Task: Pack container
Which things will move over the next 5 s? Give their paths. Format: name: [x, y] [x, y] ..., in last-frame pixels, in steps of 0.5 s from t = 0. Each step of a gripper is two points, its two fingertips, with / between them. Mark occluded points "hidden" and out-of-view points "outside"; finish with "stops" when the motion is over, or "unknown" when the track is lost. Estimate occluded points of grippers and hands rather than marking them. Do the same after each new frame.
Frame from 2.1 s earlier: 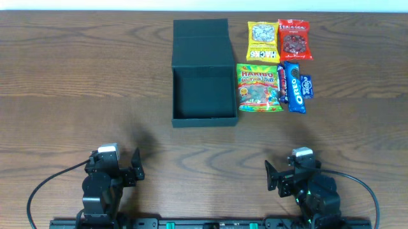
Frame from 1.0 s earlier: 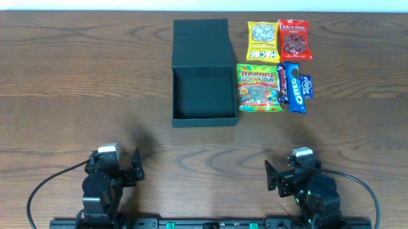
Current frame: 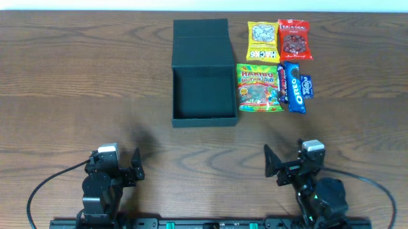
green Haribo candy bag: [259, 88] [259, 88] [259, 88] [259, 88] [258, 86] [258, 83] [244, 54] [207, 75] [196, 96] stops
right gripper: [265, 145]/[300, 139] [269, 131]/[302, 129] [275, 90]/[280, 65] [249, 86]/[276, 81] [252, 86]/[268, 85] [254, 83]/[265, 83] [247, 63]/[256, 62] [205, 78]/[219, 77] [210, 84]/[232, 84] [256, 76]/[280, 76] [278, 80]/[297, 80]

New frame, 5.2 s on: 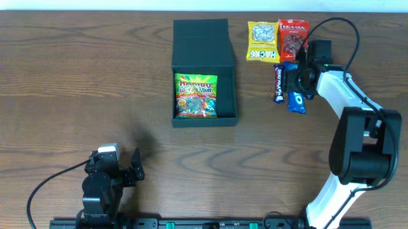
blue Oreo pack: [295, 87] [280, 73] [265, 59] [225, 82] [224, 93] stops
yellow Hacks candy bag: [263, 42] [263, 42] [263, 42] [263, 42] [263, 42] [263, 42] [263, 42] [263, 40] [262, 34] [252, 41] [223, 67]
right gripper: [286, 82]/[304, 82] [272, 72]/[289, 71] [258, 61]/[273, 60] [219, 79]/[233, 77] [212, 76]/[235, 74] [240, 43]/[265, 43] [248, 39]/[273, 40] [253, 40]/[270, 41] [255, 37]/[264, 38] [249, 51]/[258, 50] [224, 79]/[232, 77]

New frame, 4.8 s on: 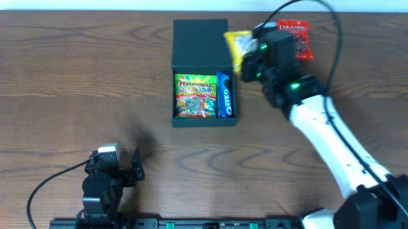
yellow Hacks candy bag: [244, 52] [192, 89] [189, 94] [189, 95] stops
right gripper: [244, 67]/[252, 66] [193, 97]/[200, 94] [172, 104]/[196, 99] [177, 103]/[193, 99] [187, 100]/[199, 96] [233, 59]/[248, 57] [281, 43]/[307, 48] [280, 44]/[303, 46] [282, 42]/[297, 44] [269, 22]/[296, 24] [280, 44]/[301, 48]

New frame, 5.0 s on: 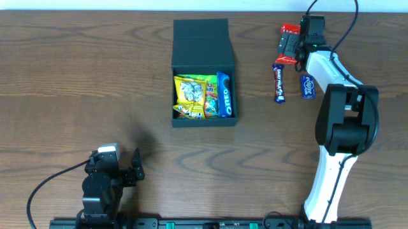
red candy bag: [293, 44] [293, 44] [293, 44] [252, 53] [205, 79] [189, 88] stops
left gripper: [101, 148]/[137, 148] [101, 148]/[137, 148] [101, 148]/[137, 148] [101, 148]/[137, 148] [101, 148]/[137, 148] [101, 148]/[137, 148] [101, 148]/[137, 148] [101, 148]/[137, 148] [101, 148]/[137, 148] [103, 136]/[140, 137] [109, 109]/[146, 114]
right gripper: [280, 44]/[302, 48] [281, 46]/[296, 49] [284, 45]/[294, 47] [244, 53]/[253, 54] [197, 80]/[206, 78] [178, 90]/[189, 87] [171, 87]/[193, 83] [183, 85]/[193, 82] [187, 88]/[194, 85] [241, 59]/[253, 57] [297, 53]/[312, 55]

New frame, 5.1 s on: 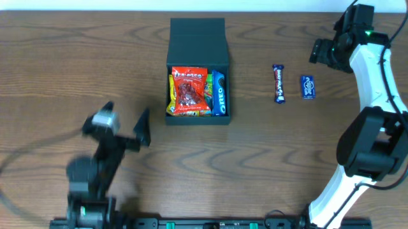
Dairy Milk chocolate bar: [279, 83] [279, 83] [279, 83] [279, 83] [279, 83] [279, 83] [279, 83] [279, 83] [277, 81] [262, 75] [218, 84]
left gripper: [111, 102]/[147, 108] [167, 50]/[184, 60] [184, 68]/[186, 71] [189, 79]/[190, 82] [185, 86]/[187, 89] [172, 75]/[174, 78] [156, 59]/[158, 62] [143, 60]/[145, 63] stops
right gripper: [312, 52]/[328, 55] [310, 54]/[325, 57] [309, 55]/[324, 58] [308, 55]/[324, 58] [307, 55]/[322, 58] [296, 57]/[311, 60] [282, 60]/[298, 62] [272, 73]/[287, 74] [272, 75]/[281, 76] [256, 67]/[265, 67] [221, 68]/[231, 67]

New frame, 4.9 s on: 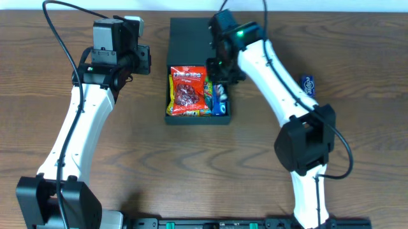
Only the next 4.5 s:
black box with open lid: [198, 72] [198, 72] [198, 72] [198, 72] [198, 72] [198, 72] [198, 72] [205, 72] [221, 74] [220, 75]
green Haribo candy bag: [191, 95] [191, 95] [191, 95] [191, 95] [191, 95] [191, 95] [191, 95] [198, 95] [216, 97] [215, 98]
blue Oreo pack: [219, 93] [219, 93] [219, 93] [219, 93] [219, 93] [219, 93] [219, 93] [226, 93] [243, 94] [241, 97]
yellow Hacks candy bag: [184, 95] [184, 95] [184, 95] [184, 95] [184, 95] [184, 95] [184, 95] [191, 96] [209, 98] [207, 99]
red candy bag: [189, 90] [189, 90] [189, 90] [189, 90] [189, 90] [189, 90] [189, 90] [197, 91] [215, 93] [215, 95]
Dairy Milk chocolate bar: [219, 81] [211, 93] [210, 95] [210, 95] [210, 95] [210, 95] [210, 95] [216, 96] [233, 97] [232, 99]
small blue Eclipse gum pack: [308, 87] [308, 87] [308, 87] [308, 87] [286, 77] [239, 74] [218, 92] [225, 93] [241, 93] [240, 96]
left gripper: [143, 59]/[145, 62] [143, 60]/[145, 63] [143, 60]/[145, 63] [143, 60]/[145, 63] [143, 60]/[144, 63] [144, 62]/[146, 65] [153, 73]/[154, 76] [167, 83]/[168, 86] [178, 81]/[179, 84] [171, 77]/[172, 80]
right gripper: [212, 71]/[221, 70] [259, 56]/[273, 57] [296, 64]/[314, 67] [298, 77]/[315, 79] [278, 70]/[293, 70] [229, 62]/[246, 61] [222, 68]/[236, 67] [252, 59]/[260, 60] [262, 62]/[270, 63] [255, 81]/[263, 81]

